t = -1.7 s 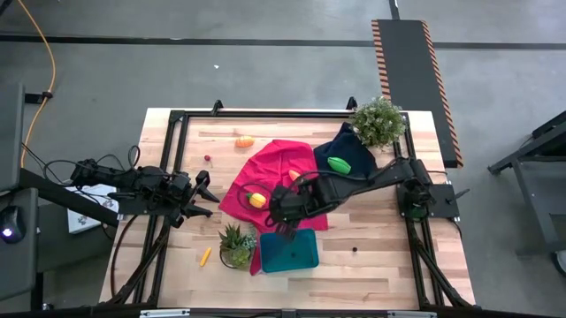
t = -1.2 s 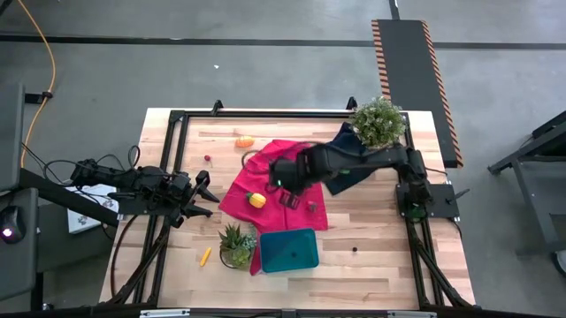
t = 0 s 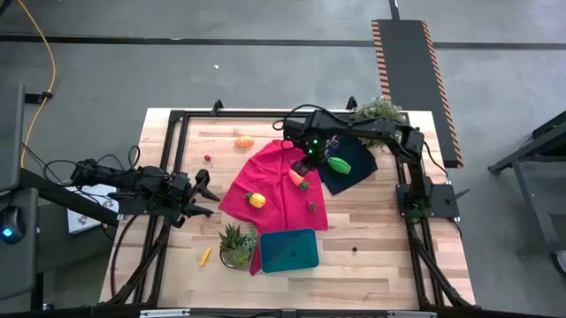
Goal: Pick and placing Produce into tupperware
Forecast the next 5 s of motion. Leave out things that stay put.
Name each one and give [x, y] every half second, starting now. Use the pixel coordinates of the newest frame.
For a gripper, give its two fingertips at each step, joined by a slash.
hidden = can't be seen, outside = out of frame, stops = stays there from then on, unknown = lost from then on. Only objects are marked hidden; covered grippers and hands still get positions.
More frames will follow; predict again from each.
orange toy carrot: [298, 179] [298, 179] [298, 179] [298, 179] [298, 179] [298, 180] [298, 180] [298, 180] [296, 179] [293, 176] [289, 171]
robot's left gripper: [219, 202]/[213, 213] [219, 202]/[213, 213] [219, 202]/[213, 213] [219, 202]/[213, 213] [219, 202]/[213, 212] [219, 202]/[213, 212] [219, 201]/[213, 209] [220, 181]/[216, 187] [220, 172]/[217, 177] [222, 175]/[221, 181] [222, 175]/[221, 181]
robot's right gripper: [311, 172]/[316, 168] [295, 175]/[299, 171] [289, 174]/[295, 168] [291, 177]/[299, 170] [292, 181]/[300, 174] [290, 184]/[298, 177] [291, 185]/[299, 178] [291, 185]/[299, 178] [292, 184]/[298, 179] [287, 181]/[293, 176] [281, 173]/[287, 168]

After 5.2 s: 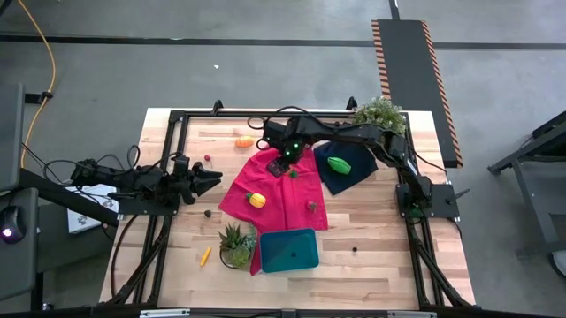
orange toy carrot: [287, 168] [282, 172] [280, 187] [279, 206] [280, 224] [282, 238] [282, 245] stops
robot's left gripper: [222, 175]/[221, 181] [222, 175]/[221, 181] [222, 175]/[221, 181] [222, 176]/[221, 182] [223, 180]/[220, 186] [223, 183]/[220, 189] [222, 192]/[218, 199] [222, 197]/[217, 204] stops
robot's right gripper: [280, 171]/[286, 166] [272, 175]/[278, 169] [273, 190]/[277, 182] [272, 208]/[276, 199] [275, 225]/[278, 215] [278, 246]/[281, 236] [280, 248]/[283, 238] [278, 252]/[281, 242] [277, 254]/[281, 242] [276, 255]/[281, 243] [280, 248]/[284, 236]

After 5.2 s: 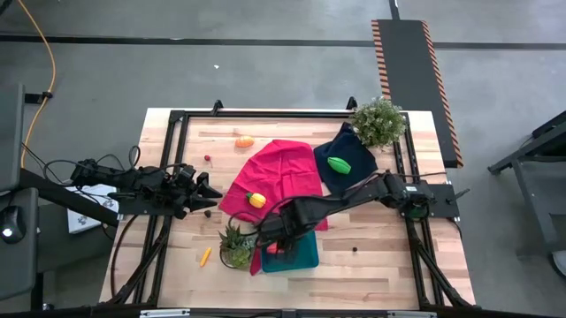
robot's right gripper: [287, 244]/[291, 232] [298, 234]/[302, 220] [316, 186]/[323, 172] [348, 197]/[356, 189] [357, 231]/[368, 226] [350, 240]/[361, 237] [348, 251]/[360, 247] [347, 251]/[358, 247] [348, 248]/[360, 243] [350, 236]/[362, 231] [349, 243]/[361, 240]

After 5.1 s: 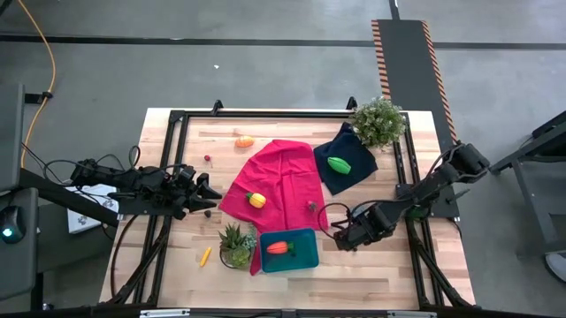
robot's right gripper: [350, 244]/[362, 241] [348, 249]/[359, 246] [348, 252]/[359, 249] [349, 252]/[357, 250] [351, 252]/[355, 251] [352, 252]/[354, 252] [342, 249]/[344, 248] [323, 247]/[325, 246] [302, 237]/[304, 236] [297, 241]/[300, 239] [292, 245]/[294, 242]

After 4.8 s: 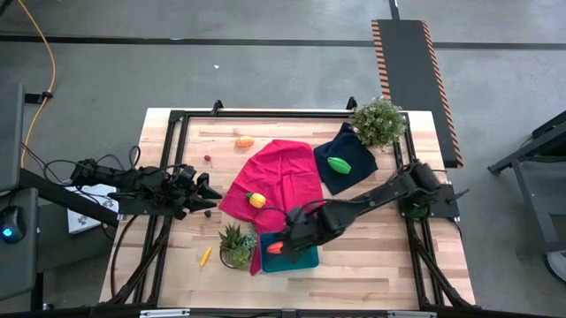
robot's right gripper: [297, 242]/[300, 239] [292, 250]/[294, 248] [292, 252]/[295, 249] [290, 251]/[295, 246] [281, 234]/[287, 229] [292, 208]/[298, 203] [298, 190]/[304, 186] [303, 198]/[309, 194] stops

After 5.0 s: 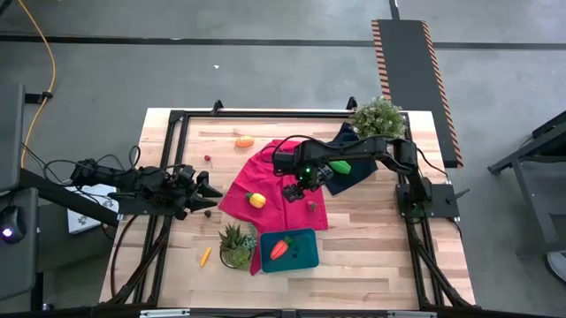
red toy strawberry: [311, 206] [311, 206] [311, 206] [311, 206] [310, 205] [310, 205] [307, 201] [301, 193] hidden hidden hidden
robot's right gripper: [301, 199]/[311, 193] [299, 204]/[309, 198] [303, 209]/[313, 202] [305, 211]/[315, 204] [306, 210]/[314, 205] [307, 209]/[313, 205] [306, 206]/[311, 202] [296, 200]/[302, 197] [286, 194]/[292, 191] [286, 211]/[289, 206] [289, 241]/[289, 233]

